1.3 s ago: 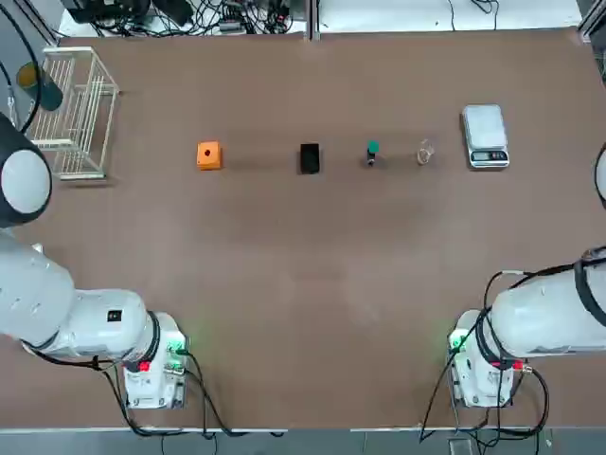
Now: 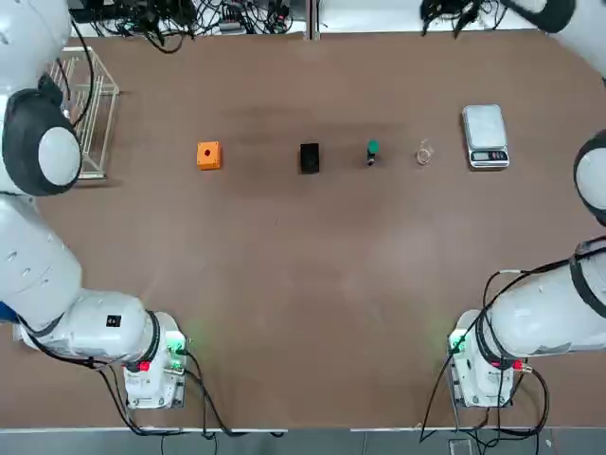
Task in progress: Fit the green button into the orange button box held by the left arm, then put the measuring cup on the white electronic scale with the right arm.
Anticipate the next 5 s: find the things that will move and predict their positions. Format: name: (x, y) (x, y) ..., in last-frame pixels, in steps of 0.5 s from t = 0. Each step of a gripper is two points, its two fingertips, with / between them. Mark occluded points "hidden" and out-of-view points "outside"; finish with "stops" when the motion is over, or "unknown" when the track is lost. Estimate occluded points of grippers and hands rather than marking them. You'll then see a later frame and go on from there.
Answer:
green push button: (372, 153) (372, 153) (372, 153) (372, 153) (372, 153) (373, 152) (365, 143) (328, 136) (310, 141) (309, 144) (310, 149)
left gripper: (163, 45)/(194, 40) (172, 79)/(202, 74) (182, 113)/(211, 109) (191, 147)/(219, 143) (194, 152)/(222, 148) (195, 152)/(222, 149) (195, 153)/(222, 150) (195, 153)/(222, 151) (195, 154)/(222, 152) stops
right gripper: (422, 36)/(454, 39) (401, 73)/(431, 76) (381, 111)/(407, 113) (360, 148)/(383, 151) (365, 155)/(381, 155) (367, 150)/(380, 152) (360, 139)/(372, 141) (323, 133)/(335, 135) (304, 138)/(317, 140) (302, 141)/(315, 143) (303, 146)/(316, 147)

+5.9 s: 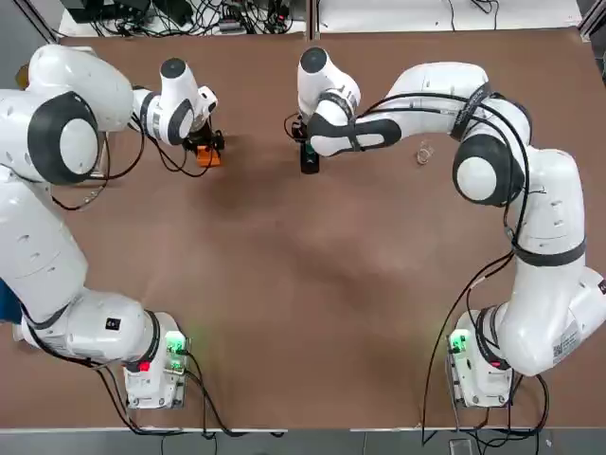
orange button box: (209, 153) (227, 134) (245, 115) (265, 105) (292, 127) (305, 138) (307, 141) (308, 143) stops
left gripper: (196, 155)/(222, 154) (214, 137)/(240, 135) (232, 118)/(259, 116) (252, 107)/(279, 105) (279, 127)/(306, 125) (292, 138)/(319, 137) (294, 141)/(322, 139) (295, 143)/(322, 142) stops
right gripper: (303, 150)/(317, 152) (321, 127)/(341, 131) (340, 105)/(364, 110) (372, 80)/(401, 84) (460, 42)/(495, 42) (506, 26)/(543, 23) (486, 37)/(521, 35) (447, 79)/(476, 81) (422, 118)/(447, 121) (413, 135)/(436, 137) (412, 142)/(431, 145)

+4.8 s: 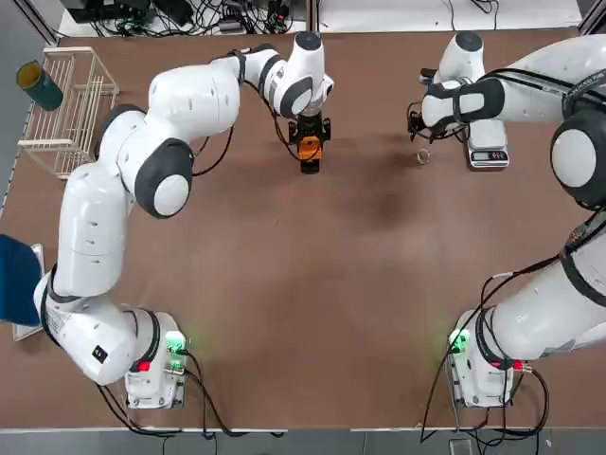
clear measuring cup: (425, 153) (425, 153) (425, 153) (425, 153) (425, 152) (425, 151) (425, 150) (425, 150) (424, 144) (437, 131) (471, 118)
right gripper: (412, 141)/(432, 144) (413, 144)/(431, 146) (413, 147)/(429, 149) (415, 148)/(429, 150) (416, 148)/(428, 150) (418, 148)/(428, 150) (419, 147)/(429, 149) (419, 147)/(429, 149) (419, 141)/(429, 143) (432, 128)/(442, 129) (467, 114)/(476, 116)

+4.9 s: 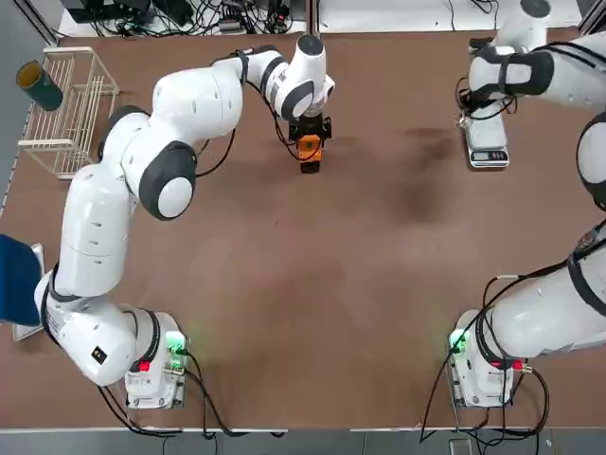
clear measuring cup: (465, 118) (494, 115) (490, 117) stops
left gripper: (296, 148)/(324, 146) (295, 147)/(323, 145) (295, 146)/(323, 144) (295, 145)/(323, 143) (295, 141)/(323, 139) (297, 137)/(321, 135) (302, 135)/(315, 134) (305, 137)/(312, 137) (307, 140)/(311, 140) (307, 143)/(311, 143) (307, 145)/(311, 145)
right gripper: (461, 115)/(471, 117) (490, 113)/(499, 115) (486, 115)/(495, 117) (484, 116)/(493, 118) (484, 116)/(493, 118) (484, 115)/(494, 117) (483, 115)/(494, 117) stops

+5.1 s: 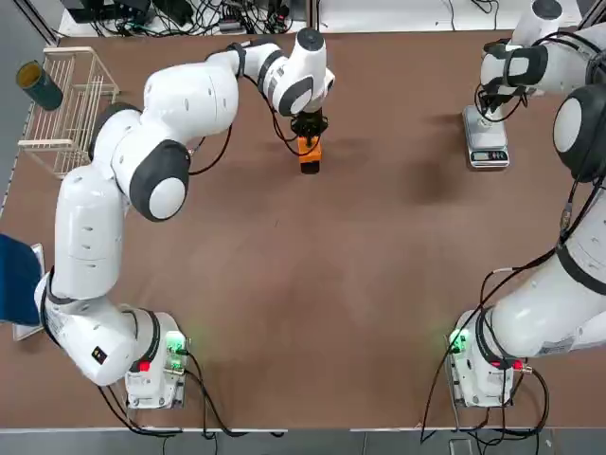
right gripper: (479, 111)/(497, 113) (481, 97)/(499, 97) (483, 84)/(501, 82) (482, 60)/(503, 58) (485, 33)/(516, 30) (489, 21)/(522, 20) (494, 21)/(527, 21) (495, 16)/(528, 16) (498, 13)/(532, 14) (501, 12)/(535, 13) (502, 11)/(537, 13)

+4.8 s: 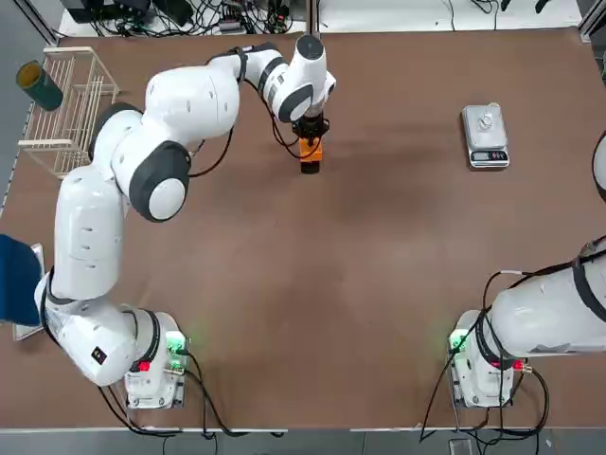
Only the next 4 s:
left gripper: (309, 146)/(312, 146) (308, 145)/(312, 145) (308, 144)/(312, 144) (308, 144)/(312, 144) (304, 128)/(309, 128) (272, 83)/(277, 83) (212, 29)/(216, 28) outside outside

